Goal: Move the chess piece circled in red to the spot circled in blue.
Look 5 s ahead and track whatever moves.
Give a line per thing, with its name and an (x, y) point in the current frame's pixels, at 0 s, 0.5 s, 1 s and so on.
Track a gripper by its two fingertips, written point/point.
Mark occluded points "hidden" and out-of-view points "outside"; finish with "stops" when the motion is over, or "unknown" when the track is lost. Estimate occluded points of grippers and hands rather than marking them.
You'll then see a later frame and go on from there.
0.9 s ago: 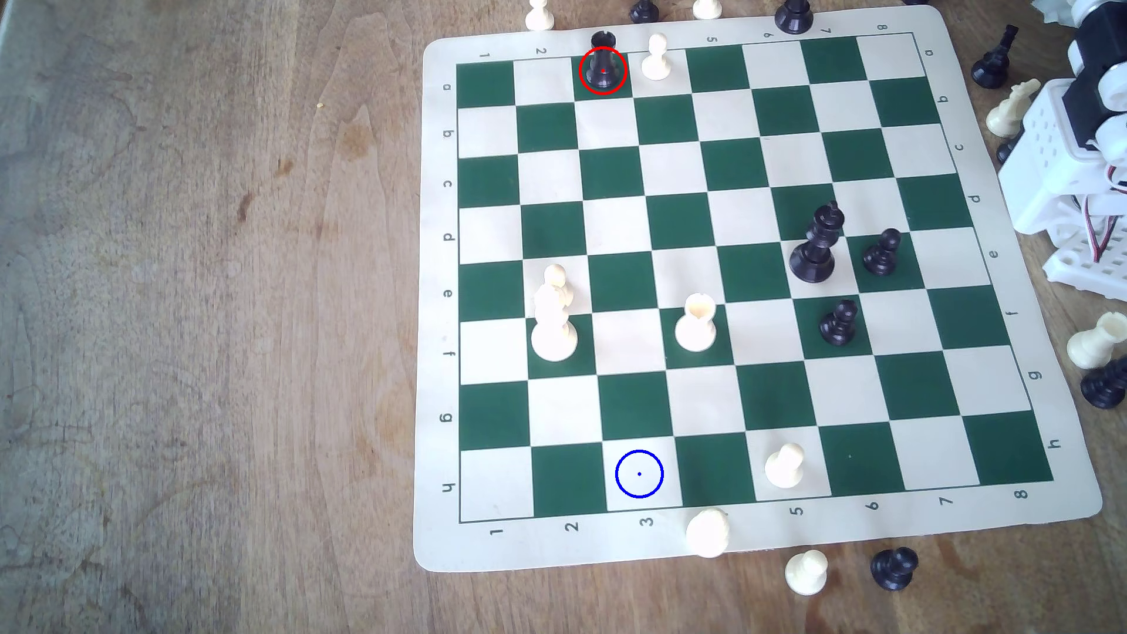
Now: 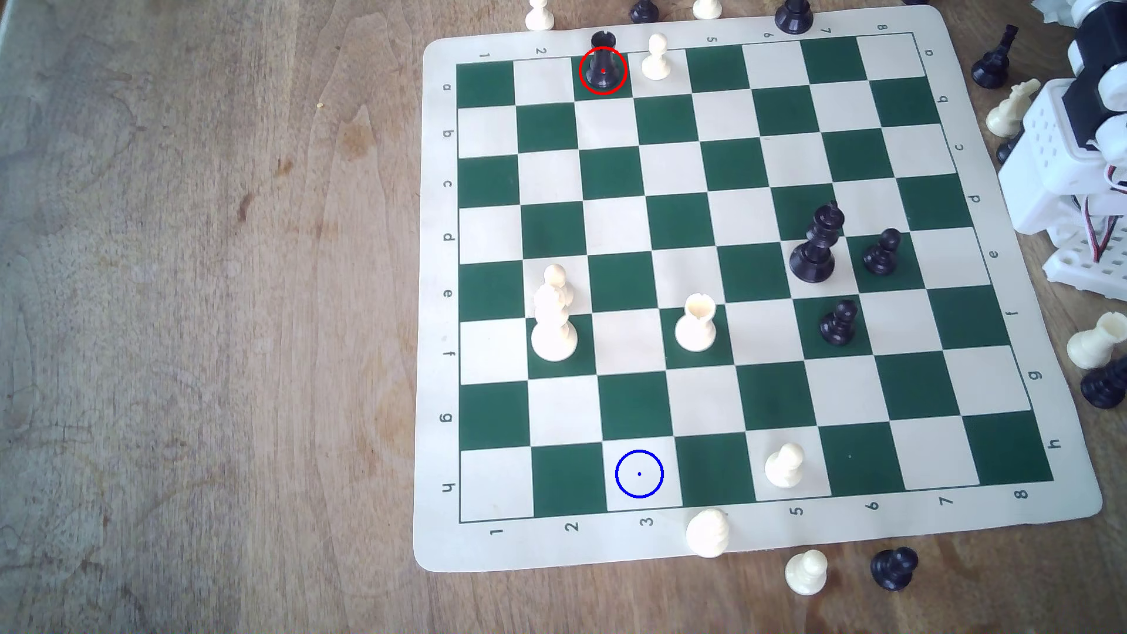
gripper: outside outside outside (666, 2)/(662, 31) outside outside/(600, 14) (592, 17)/(579, 44) (590, 41)/(579, 66) (591, 40)/(582, 62) (600, 44)/(594, 59) (600, 44)/(595, 55)

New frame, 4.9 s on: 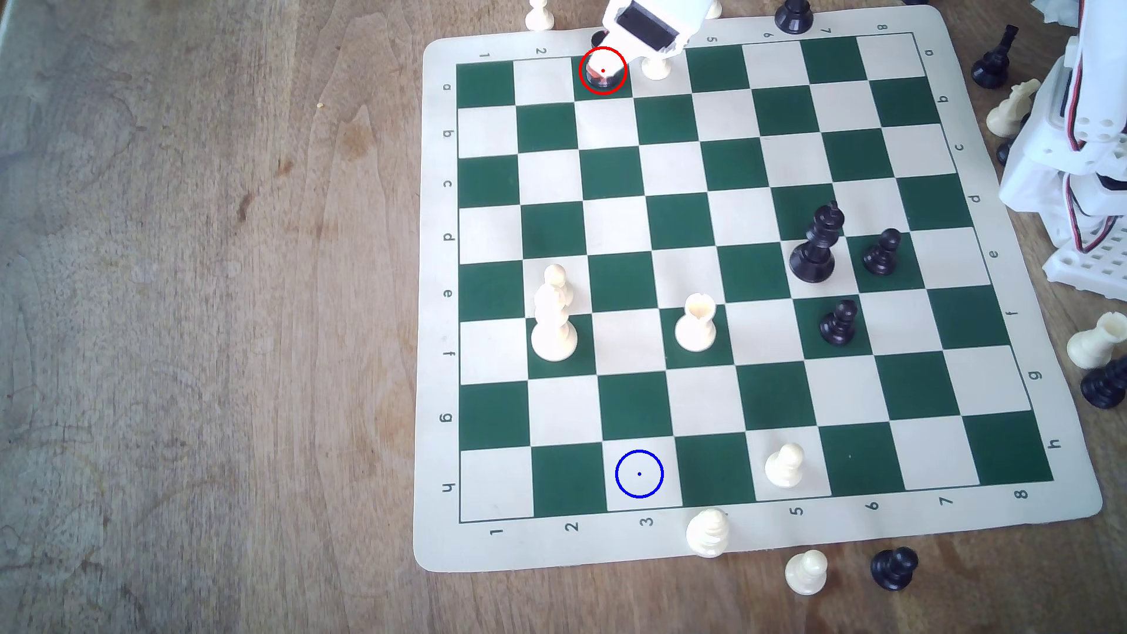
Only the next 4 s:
black rook: (604, 63) (599, 46) (619, 175) (640, 304) (660, 433) (644, 452) (634, 463) stops
gripper: (600, 44)/(593, 61) (593, 33)/(589, 41) (577, 9)/(575, 18) (652, 246)/(657, 258) (654, 428)/(661, 440) (636, 468)/(642, 479) (623, 460)/(629, 471) (629, 457)/(635, 469) (642, 441)/(662, 483)

